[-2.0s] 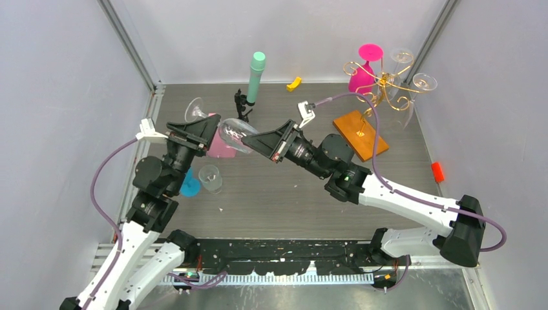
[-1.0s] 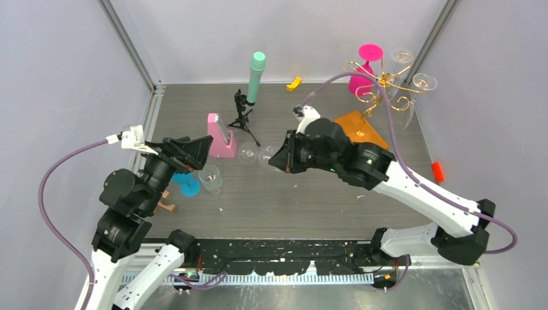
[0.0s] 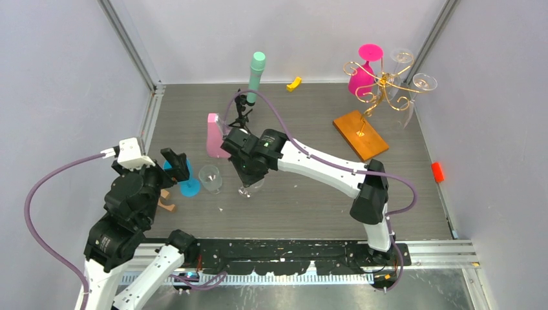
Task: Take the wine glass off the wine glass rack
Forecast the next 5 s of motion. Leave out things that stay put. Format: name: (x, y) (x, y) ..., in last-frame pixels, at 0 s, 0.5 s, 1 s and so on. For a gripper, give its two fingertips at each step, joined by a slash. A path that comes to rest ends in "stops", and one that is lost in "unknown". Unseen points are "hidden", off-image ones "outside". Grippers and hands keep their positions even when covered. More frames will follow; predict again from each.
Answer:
robot's left gripper: (152, 160)/(183, 153) (150, 163)/(182, 157) (133, 171)/(167, 164) (130, 172)/(165, 166) (143, 169)/(177, 167) (171, 163)/(201, 164) (191, 161)/(217, 163) (199, 157)/(224, 158) stops
robot's right gripper: (247, 185)/(248, 185) (237, 184)/(243, 181) (222, 173)/(234, 166) (229, 159)/(244, 151) (295, 105)/(313, 104) (390, 65)/(415, 77) (431, 82)/(451, 101) (433, 77)/(445, 95) (426, 84)/(432, 93) (430, 83)/(432, 86) (432, 82)/(432, 83)

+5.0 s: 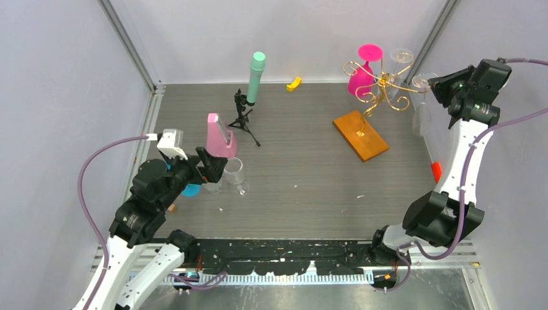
clear champagne flute: (421, 104) (422, 102) (416, 99) (411, 91) (423, 85) (445, 97) (433, 139) (396, 159) (351, 155) (303, 168) (269, 172)
robot's left gripper: (201, 157)/(226, 157) (200, 157)/(224, 157) (200, 157)/(224, 156) (200, 157)/(224, 156) (200, 157)/(225, 156) (202, 157)/(226, 157) (210, 161)/(232, 164) (223, 162)/(243, 169) (243, 157)/(258, 167) (261, 157)/(273, 172) (261, 159)/(267, 181)
robot's right gripper: (431, 82)/(432, 84) (435, 80)/(435, 80) (430, 79)/(430, 79) (422, 72)/(422, 72) (430, 68)/(430, 68) (457, 77)/(457, 77) (443, 121)/(443, 121) (405, 147)/(405, 147) (359, 141)/(359, 141) (313, 149)/(313, 149) (270, 158)/(270, 158)

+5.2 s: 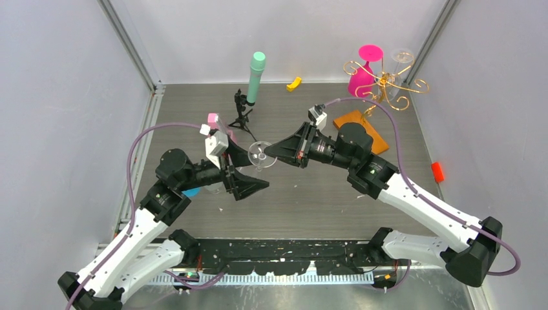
clear champagne flute: (259, 169) (253, 173) (241, 165) (223, 147) (213, 141) (212, 143) (216, 142) (254, 135) (281, 156) (270, 176) (264, 177)
robot's left gripper: (262, 160)/(268, 182) (265, 167)/(266, 170) (261, 161)/(261, 162) (220, 124)/(221, 124) (196, 120)/(197, 120) (192, 120)/(192, 120) (196, 128)/(203, 122) (206, 141)/(225, 140) (200, 147)/(226, 152) (189, 154)/(216, 158) (188, 157)/(215, 160)
robot's right gripper: (266, 152)/(266, 152) (261, 155)/(261, 155) (260, 147)/(263, 155) (269, 146)/(275, 154) (242, 162)/(249, 165) (233, 160)/(234, 160) (240, 154)/(240, 154) (267, 146)/(268, 146) (293, 166)/(294, 166) (274, 184)/(275, 184) (267, 185)/(268, 184)

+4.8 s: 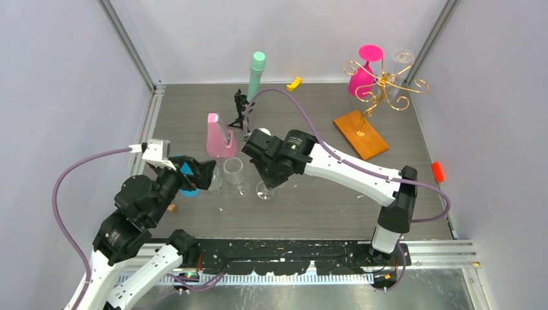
robot's right gripper: (270, 186)/(271, 185) (266, 184)/(269, 182) (261, 180)/(267, 176) (255, 173)/(264, 168) (251, 160)/(264, 154) (319, 95)/(343, 97) (378, 51)/(396, 64) (385, 51)/(395, 63) (378, 50)/(383, 58) (374, 52)/(377, 58) (376, 52)/(376, 53)

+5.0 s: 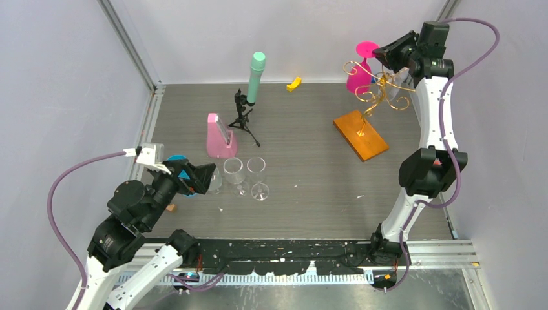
pink wine glass: (362, 69) (368, 64) (374, 62) (375, 63) (364, 66) (328, 53) (304, 69) (308, 113) (302, 130) (296, 127) (285, 132)
robot's left gripper: (188, 159)/(214, 163) (188, 159)/(214, 163) (188, 159)/(214, 163) (187, 160)/(213, 163) (187, 160)/(213, 163) (187, 160)/(213, 163) (202, 160)/(226, 164) (250, 154)/(265, 156) (269, 144)/(276, 140) (279, 138)/(278, 134) (270, 138)/(270, 138)
robot's right gripper: (375, 53)/(376, 55) (377, 49)/(377, 49) (383, 47)/(383, 47) (388, 48)/(388, 48) (379, 51)/(379, 51) (343, 39)/(343, 39) (320, 59)/(320, 59) (332, 109)/(332, 109) (332, 120)/(332, 120) (328, 118)/(328, 118) (323, 117)/(321, 119)

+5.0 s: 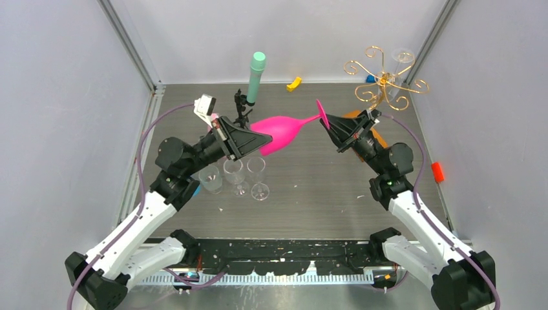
pink wine glass: (286, 131) (276, 140) (296, 161) (283, 177) (280, 183) stops
robot's left gripper: (270, 137)/(270, 137) (266, 147)/(266, 147) (290, 165)/(291, 165) (289, 184)/(290, 184) (288, 190)/(289, 190) (286, 187)/(292, 192) (278, 162)/(300, 182) (251, 151)/(278, 168) (199, 152)/(228, 163) (188, 157)/(218, 166) (190, 156)/(220, 166)
robot's right gripper: (322, 117)/(322, 117) (329, 122)/(326, 135) (342, 143)/(348, 153) (345, 149)/(353, 160) (347, 151)/(355, 162) (347, 152)/(355, 162) (346, 148)/(355, 157) (340, 113)/(354, 124) (371, 63)/(392, 78) (414, 60)/(421, 77) (412, 58)/(415, 70)

